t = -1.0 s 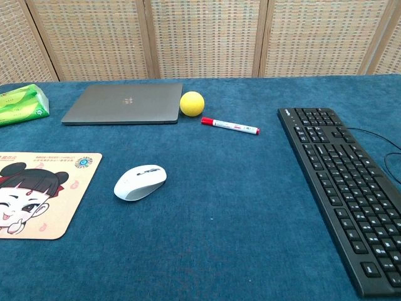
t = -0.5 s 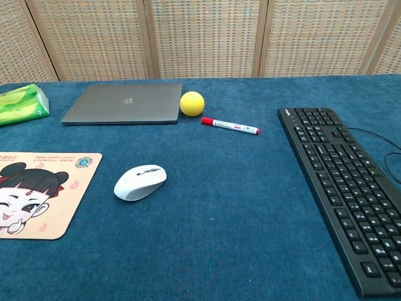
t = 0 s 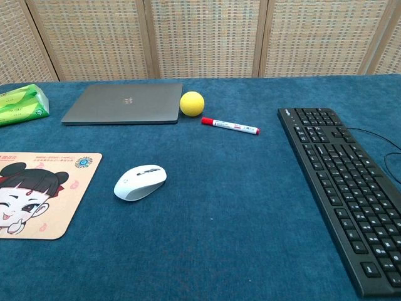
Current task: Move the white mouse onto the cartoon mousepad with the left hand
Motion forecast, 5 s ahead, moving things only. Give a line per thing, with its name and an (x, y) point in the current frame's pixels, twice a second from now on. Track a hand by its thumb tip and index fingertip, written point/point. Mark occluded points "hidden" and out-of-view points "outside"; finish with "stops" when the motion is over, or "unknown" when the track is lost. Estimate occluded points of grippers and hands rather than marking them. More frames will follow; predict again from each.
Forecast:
white computer mouse: (140, 182) (140, 182) (140, 182) (140, 182) (148, 192) (148, 192) (148, 192) (148, 192) (148, 192) (141, 192) (134, 190)
left robot hand: outside (58, 144)/(86, 73) (110, 156)/(138, 97) (125, 172)/(160, 115) (126, 196)/(178, 139) (113, 197)/(179, 150) (105, 178)/(177, 164) (115, 189)/(187, 191) (122, 196)/(179, 203) (120, 194)/(174, 198) (118, 187)/(153, 191)

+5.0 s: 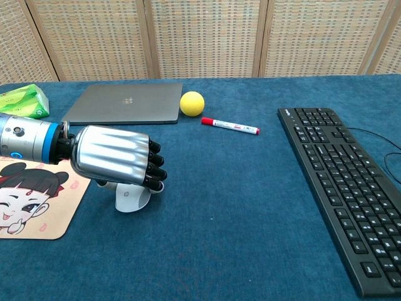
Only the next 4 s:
white computer mouse: (134, 190) (107, 181) (26, 186) (7, 181) (16, 183) (16, 191) stops
left robot hand: (118, 187)/(153, 191) (90, 179)/(125, 179) (7, 182)/(45, 181) (0, 176)/(26, 179) (0, 179)/(37, 181) (0, 184)/(48, 186) (0, 165)/(54, 153) (0, 90)/(33, 44) outside

